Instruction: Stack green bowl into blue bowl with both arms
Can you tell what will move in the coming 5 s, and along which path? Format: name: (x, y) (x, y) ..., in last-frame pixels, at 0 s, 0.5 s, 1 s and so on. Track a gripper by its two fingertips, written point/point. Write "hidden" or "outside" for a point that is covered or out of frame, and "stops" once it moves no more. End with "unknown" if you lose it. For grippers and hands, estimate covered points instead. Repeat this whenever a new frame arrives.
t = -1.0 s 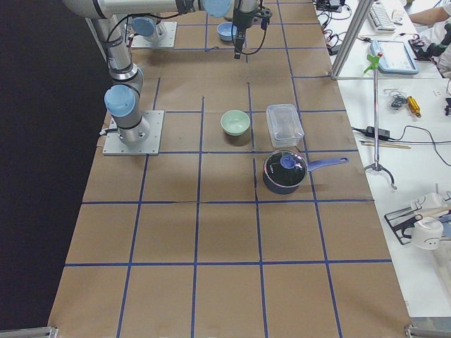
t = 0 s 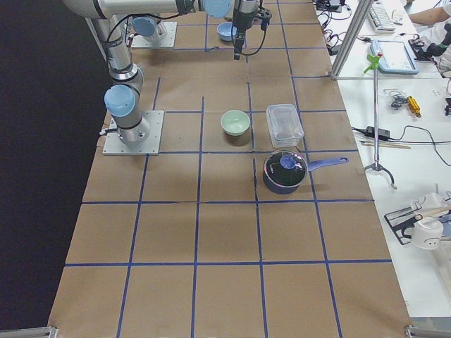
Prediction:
green bowl: (235, 123) (235, 123) (235, 123) (235, 123) (235, 123) (235, 123) (237, 120) (240, 116) (244, 111) (244, 89) (246, 73)
blue bowl: (228, 31) (228, 31) (228, 31) hidden hidden hidden (245, 39) hidden hidden (245, 72) (245, 72)
left gripper: (237, 60)/(237, 56) (236, 68)/(236, 65) (234, 77)/(234, 73) (233, 97)/(233, 92) (234, 118)/(234, 112) (236, 133)/(236, 126) (238, 138)/(238, 131) (242, 131)/(242, 126) (245, 125)/(245, 122) (245, 104)/(245, 101) (247, 87)/(247, 84)
right gripper: outside outside outside outside outside outside (244, 48)/(244, 45) (243, 58)/(243, 55) (243, 68)/(243, 65) (243, 55)/(243, 51) outside

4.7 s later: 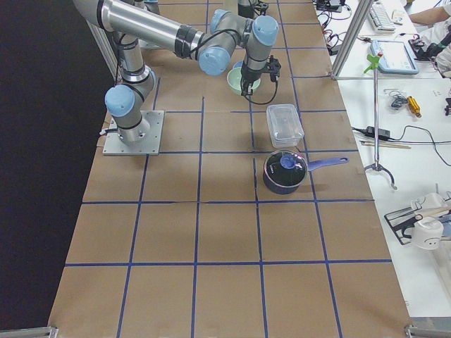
green bowl: (243, 80) (248, 70) (250, 57) (250, 55) (248, 61) (246, 67) stops
left gripper: (245, 95)/(245, 92) (249, 83)/(249, 80) (249, 70)/(249, 67) (248, 66)/(248, 63) (246, 71)/(246, 68) (245, 76)/(245, 72) (246, 73)/(246, 69) (245, 65)/(245, 61) (236, 60)/(236, 56) (230, 57)/(230, 53) (232, 58)/(232, 54)

